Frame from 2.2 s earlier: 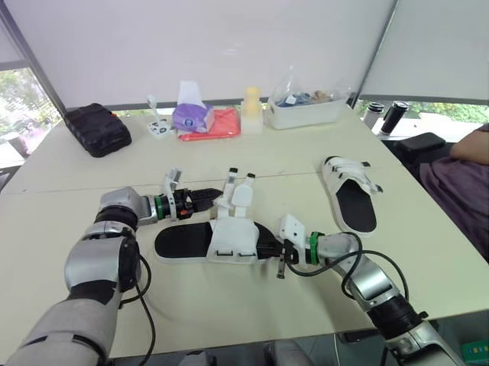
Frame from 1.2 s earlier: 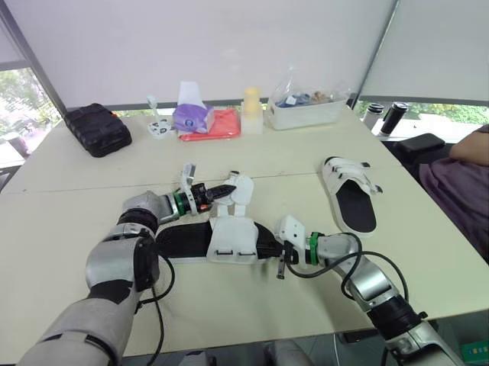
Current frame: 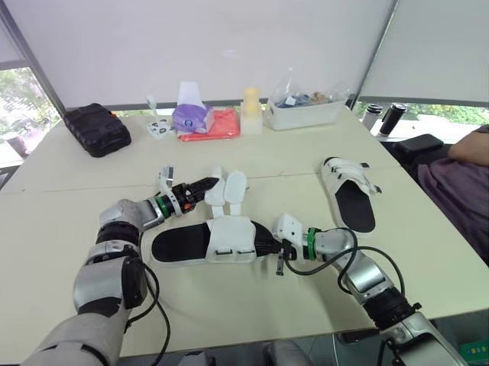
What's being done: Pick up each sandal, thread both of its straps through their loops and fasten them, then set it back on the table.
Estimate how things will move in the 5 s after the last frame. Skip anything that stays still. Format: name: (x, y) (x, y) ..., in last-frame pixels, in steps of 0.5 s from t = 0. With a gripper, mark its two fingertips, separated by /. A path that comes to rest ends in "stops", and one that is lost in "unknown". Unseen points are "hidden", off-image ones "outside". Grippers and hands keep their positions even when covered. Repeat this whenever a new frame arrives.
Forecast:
left gripper: (219, 179)/(216, 183) (233, 166)/(230, 170) (232, 171)/(229, 175) (220, 176)/(218, 180) (224, 178)/(222, 180) (235, 175)/(233, 178) (236, 174)/(234, 176) (233, 183)/(232, 185) (224, 201)/(224, 204) (224, 189)/(224, 193) (216, 169)/(217, 178)

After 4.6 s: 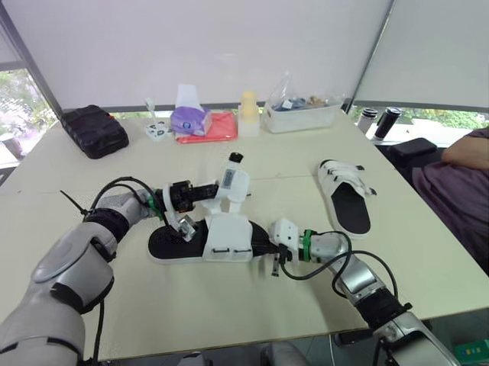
white sandal with black insole: (214, 232) (214, 232) (214, 232) (214, 233) (212, 235) (211, 235) (209, 235) (209, 236) (209, 236) (203, 237) (204, 237)
left gripper: (224, 186)/(224, 191) (214, 164)/(215, 175) (211, 169)/(215, 190) (212, 179)/(218, 207) (221, 179)/(226, 211) (221, 170)/(229, 202) (214, 163)/(226, 197) (189, 187)/(201, 219) (204, 209)/(221, 239) (232, 210)/(246, 227) (241, 213)/(245, 221)
right gripper: (251, 244)/(252, 250) (252, 243)/(253, 249) (252, 242)/(253, 249) (252, 242)/(252, 249) (250, 242)/(250, 249) (248, 242)/(249, 249) (247, 242)/(247, 249) (245, 242)/(245, 248) (244, 241)/(245, 247) (240, 242)/(241, 248) (240, 242)/(241, 248)

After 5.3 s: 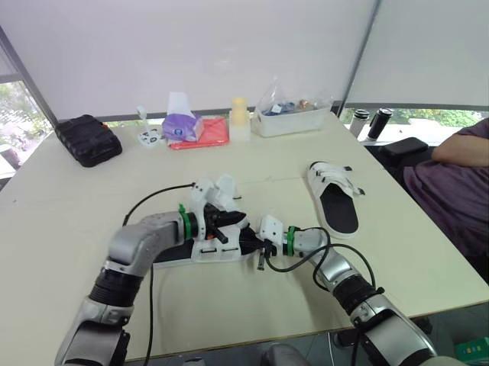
left gripper: (246, 214)/(244, 217) (232, 221)/(230, 223) (217, 228)/(215, 230) (210, 234)/(208, 236) (212, 246)/(209, 249) (200, 256)/(197, 258) (194, 259)/(197, 271) (199, 254)/(210, 278) (205, 254)/(215, 276) (208, 259)/(216, 280) (210, 263)/(220, 287)

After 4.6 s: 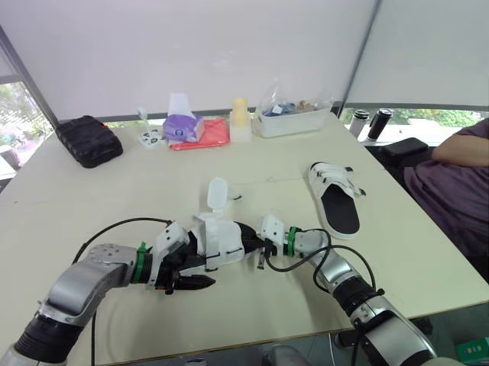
left gripper: (209, 260)/(216, 281) (211, 263)/(221, 289) (213, 267)/(226, 296) (216, 297)/(214, 300) (224, 300)/(222, 303) (220, 239)/(217, 245) (205, 190)/(201, 198) (183, 183)/(180, 187) (195, 209)/(192, 213) (198, 193)/(195, 197) (200, 197)/(197, 202)

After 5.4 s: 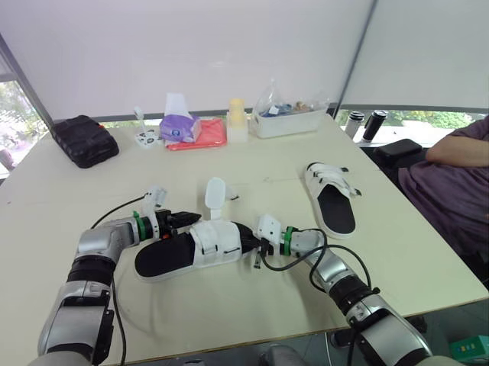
left gripper: (202, 216)/(199, 219) (192, 188)/(188, 190) (213, 190)/(211, 192) (231, 190)/(228, 193) (241, 171)/(238, 174) (244, 162)/(242, 166) (237, 159)/(234, 162) (234, 167)/(232, 170) (232, 208)/(231, 212) (226, 223)/(223, 236) (217, 228)/(217, 247)

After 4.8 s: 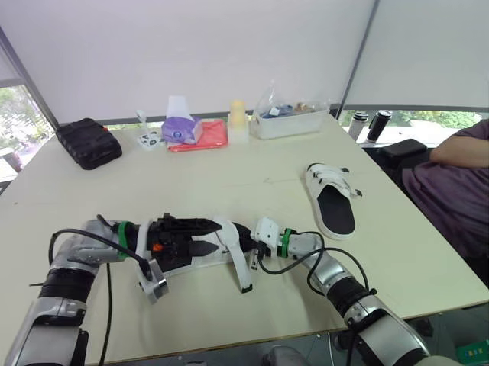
left gripper: (222, 226)/(219, 247) (209, 231)/(215, 248) (209, 246)/(223, 260) (233, 262)/(242, 271) (244, 256)/(243, 258) (233, 221)/(230, 224) (230, 207)/(228, 210) (232, 216)/(230, 219) (234, 223)/(231, 226) (235, 226)/(233, 229) (238, 226)/(236, 230)

